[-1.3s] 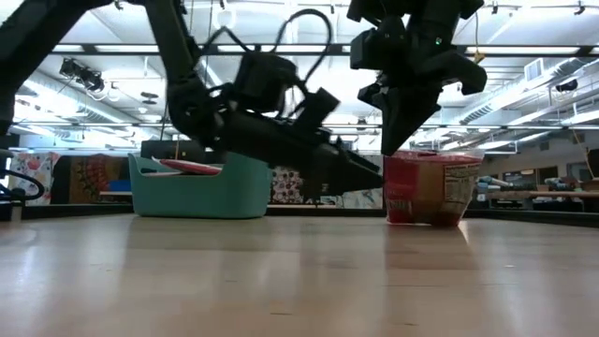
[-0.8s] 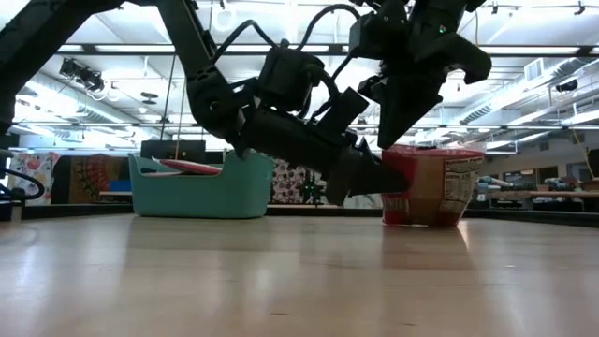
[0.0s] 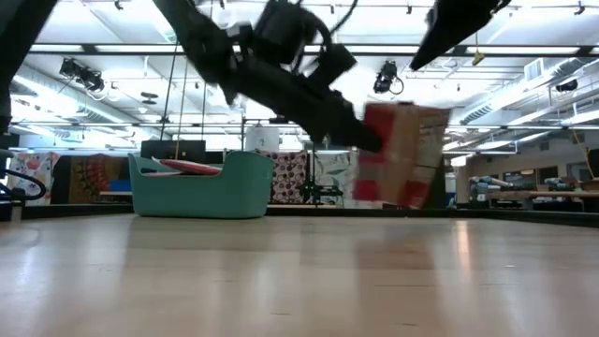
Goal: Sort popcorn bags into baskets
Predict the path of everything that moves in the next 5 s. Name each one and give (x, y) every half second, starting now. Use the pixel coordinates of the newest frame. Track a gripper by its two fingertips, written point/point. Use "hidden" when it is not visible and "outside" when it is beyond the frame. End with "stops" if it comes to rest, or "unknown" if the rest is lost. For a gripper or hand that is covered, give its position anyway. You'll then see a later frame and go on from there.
red and brown popcorn bag: (401, 155) (309, 75) (235, 116) (217, 154) (212, 169) (207, 181) stops
robot's left gripper: (384, 144)/(385, 145) (302, 64)/(303, 65) (232, 102)/(233, 104) (216, 139)/(216, 141) (219, 140)/(221, 151) (236, 91)/(241, 87) (229, 63)/(231, 55) (187, 51)/(183, 39) (155, 36)/(145, 21) (148, 29)/(143, 22) (148, 29)/(143, 22)
robot's right gripper: (413, 69)/(411, 70) (410, 78)/(409, 79) (394, 69)/(394, 70) (393, 70)/(393, 70) (394, 72)/(394, 72) (405, 73)/(405, 73) (421, 88)/(421, 88) (440, 64)/(440, 65) (465, 29)/(464, 30) (464, 36)/(463, 38) (464, 36)/(463, 38)

